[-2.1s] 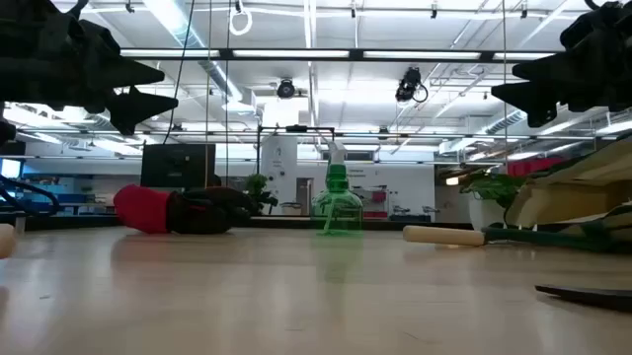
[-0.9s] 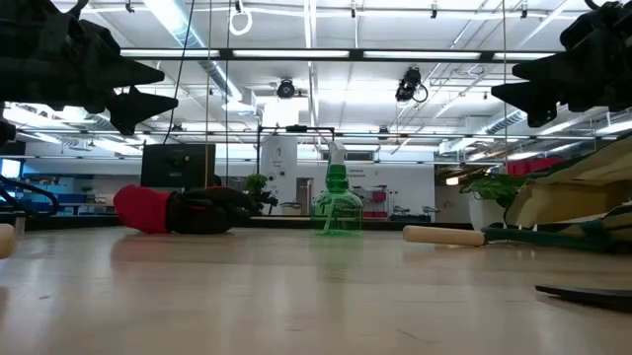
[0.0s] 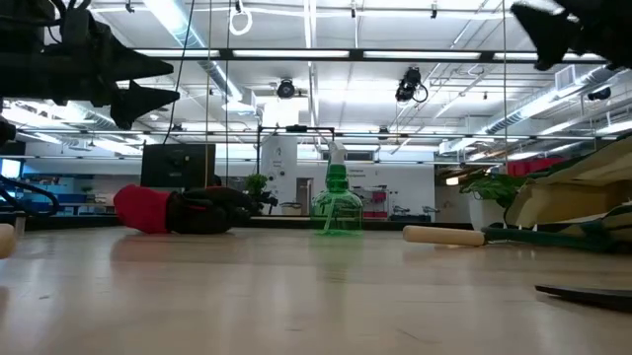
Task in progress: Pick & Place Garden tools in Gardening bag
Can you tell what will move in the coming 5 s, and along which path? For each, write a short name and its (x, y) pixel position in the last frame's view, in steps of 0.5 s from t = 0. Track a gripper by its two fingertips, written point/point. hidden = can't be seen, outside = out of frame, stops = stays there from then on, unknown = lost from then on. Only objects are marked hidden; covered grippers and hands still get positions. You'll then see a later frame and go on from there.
beige and green gardening bag: (585, 196) (585, 196) (585, 196) (585, 196) (585, 196) (585, 196) (585, 196) (585, 196) (584, 196) (584, 196) (570, 187)
wooden-handled garden fork: (466, 236) (466, 236) (466, 236) (466, 236) (466, 236) (466, 236) (466, 236) (466, 236) (466, 236) (465, 236) (446, 236)
robot's right gripper: outside/(515, 4) outside outside/(502, 6) (482, 51)/(486, 74) (555, 99)/(563, 111) (605, 128)/(615, 132) (621, 140)/(630, 141) (621, 143)/outside (628, 149)/outside outside outside

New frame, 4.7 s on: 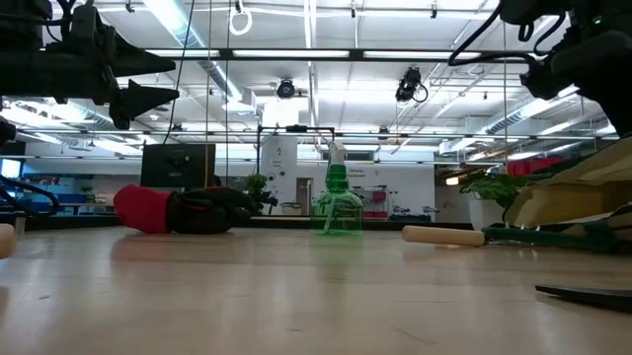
beige and green gardening bag: (584, 196) (561, 180) (520, 159) (428, 124) (360, 104) (316, 128) (292, 145) (300, 152) (308, 159) (319, 166) (329, 170)
wooden-handled garden fork: (465, 236) (433, 236) (406, 237) stops
robot's right gripper: outside (596, 124)/(596, 124) (521, 61)/(521, 61) (452, 13)/(452, 13) outside (344, 12)/(344, 12) (337, 20)/(337, 20) (330, 32)/(330, 32) (337, 61)/(337, 61) (353, 89)/(353, 89) (364, 104)/(364, 104)

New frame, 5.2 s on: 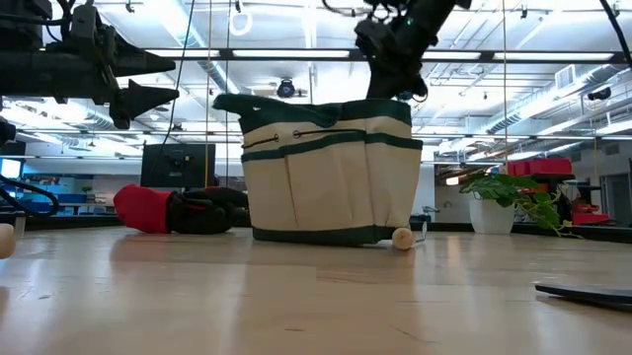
robot's right gripper: (366, 114)/(366, 114) (370, 131)/(370, 131) (371, 130)/(372, 131) (373, 132)/(376, 135) (364, 128)/(372, 133) (352, 119)/(363, 127) (376, 135)/(389, 142) (344, 128)/(359, 138) (335, 133)/(351, 143) (330, 135)/(346, 145) (328, 138)/(344, 148)

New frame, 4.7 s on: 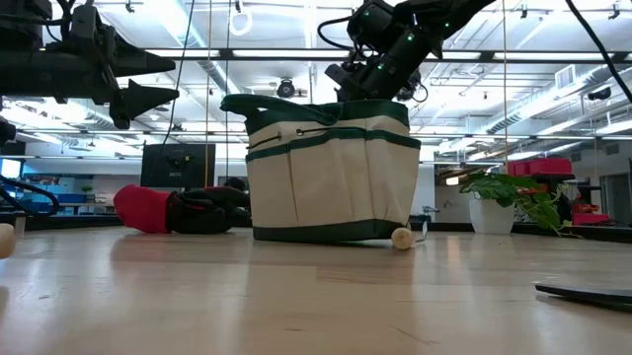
green spray bottle: hidden hidden hidden hidden hidden hidden hidden (336, 85) (340, 65) (354, 97) (353, 117)
robot's right gripper: (329, 135)/(346, 145) (327, 139)/(343, 149) (325, 148)/(341, 157) (332, 154)/(339, 157) (334, 151)/(337, 153) (334, 119)/(337, 121) (334, 74)/(337, 76) (332, 38)/(334, 41) (332, 17)/(335, 21) (339, 45)/(342, 48) (335, 72)/(338, 75)

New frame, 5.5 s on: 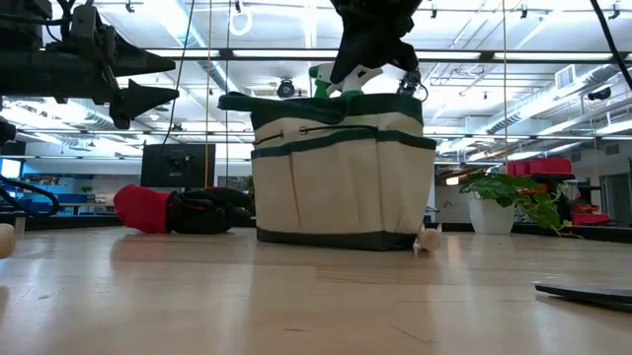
wooden-handled garden fork: (421, 238) (428, 238) (432, 239) stops
robot's right gripper: (336, 83)/(339, 86) (334, 79)/(337, 82) (335, 75)/(338, 78) (332, 101)/(336, 104) (334, 100)/(339, 105) (333, 94)/(341, 105) (341, 72)/(349, 85) (403, 69)/(410, 81) (498, 37)/(503, 56) outside outside

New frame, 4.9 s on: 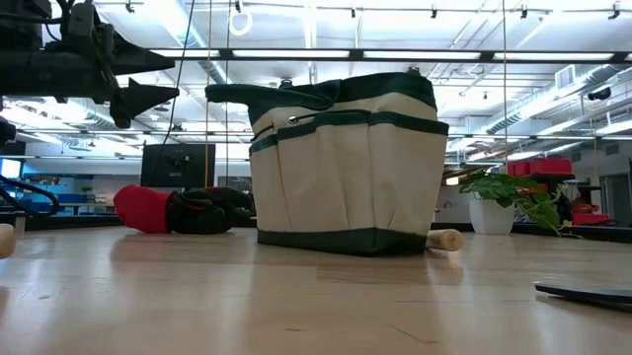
slender dark garden tool: (598, 298) (598, 298) (598, 298) (597, 292) (596, 284) (594, 276) (541, 203) (487, 130) (437, 63) (402, 31) (379, 35)
robot's right gripper: outside outside outside outside outside outside outside (556, 57)/(557, 62) (393, 15)/(395, 19) outside (369, 1)/(371, 3)

